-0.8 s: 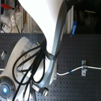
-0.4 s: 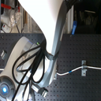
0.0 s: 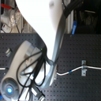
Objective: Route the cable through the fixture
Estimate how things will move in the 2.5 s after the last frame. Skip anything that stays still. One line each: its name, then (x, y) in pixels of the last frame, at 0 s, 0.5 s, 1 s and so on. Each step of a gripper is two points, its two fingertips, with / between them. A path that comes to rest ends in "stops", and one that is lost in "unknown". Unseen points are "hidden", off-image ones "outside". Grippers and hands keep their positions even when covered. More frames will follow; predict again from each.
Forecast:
robot gripper: (24, 67)/(24, 71) (26, 65)/(26, 68) (23, 65)/(23, 68) (19, 64)/(18, 67) stops

